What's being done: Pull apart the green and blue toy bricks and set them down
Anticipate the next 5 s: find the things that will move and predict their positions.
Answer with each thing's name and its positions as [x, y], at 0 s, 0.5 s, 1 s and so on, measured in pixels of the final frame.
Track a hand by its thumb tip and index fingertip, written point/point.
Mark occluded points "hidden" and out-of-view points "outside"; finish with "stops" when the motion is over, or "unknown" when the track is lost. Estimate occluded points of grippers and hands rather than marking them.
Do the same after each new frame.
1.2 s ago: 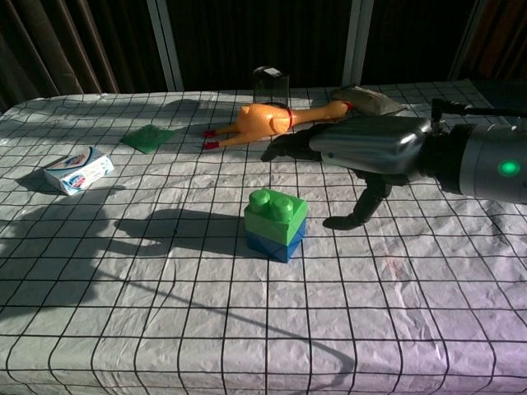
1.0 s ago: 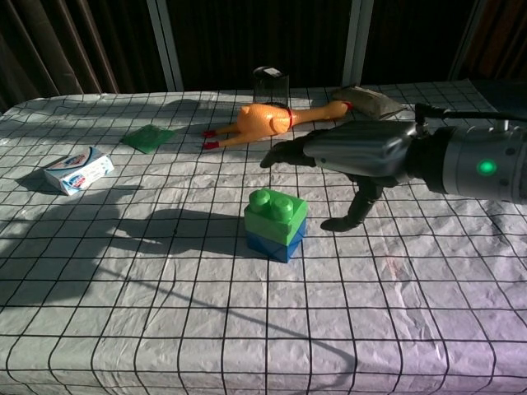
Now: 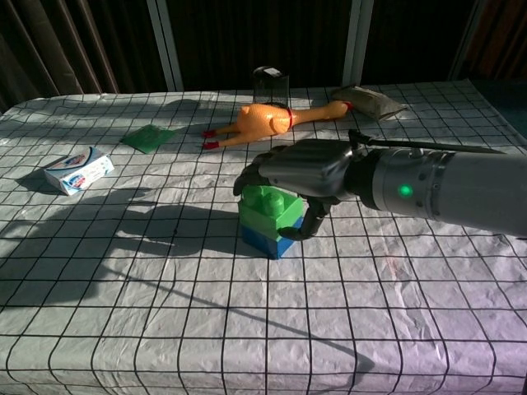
green toy brick: [271, 211] [259, 173] [243, 126] [192, 47] [142, 55] [119, 65] [123, 63] [163, 44] [255, 42] [347, 143] [352, 195]
blue toy brick: [272, 232] [254, 198] [231, 156] [176, 82] [127, 91] [105, 100] [96, 93] [74, 83] [62, 112] [84, 209] [109, 223]
left robot hand: outside outside outside [119, 143]/[114, 124] [112, 143]/[105, 119] [103, 139]/[93, 111] [90, 122]/[78, 94] [67, 111]/[55, 80] [51, 141]/[49, 104] [68, 232]/[89, 185] [76, 239]/[96, 184]
right robot hand: [279, 232]/[236, 193] [268, 197]/[228, 155] [253, 152]/[212, 99] [199, 72]/[169, 11] [142, 79]/[123, 19] [117, 90]/[101, 29] [126, 86]/[111, 24] [172, 58]/[159, 9] [265, 48]/[249, 20] [357, 157]/[334, 118] [373, 205]/[342, 158]

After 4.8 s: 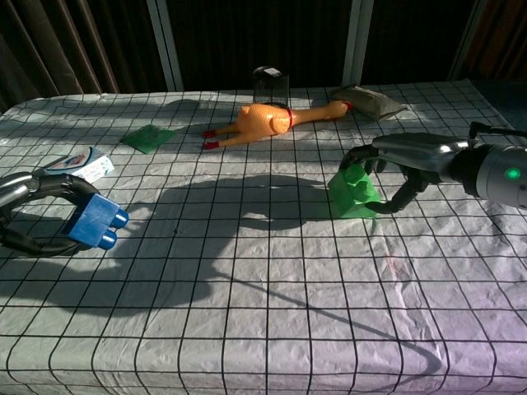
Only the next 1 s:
blue toy brick: [96, 222] [128, 224] [147, 237]
left robot hand: [86, 244]/[100, 197] [63, 232]/[90, 164] outside
right robot hand: [366, 205]/[342, 170] [385, 204]/[343, 139] outside

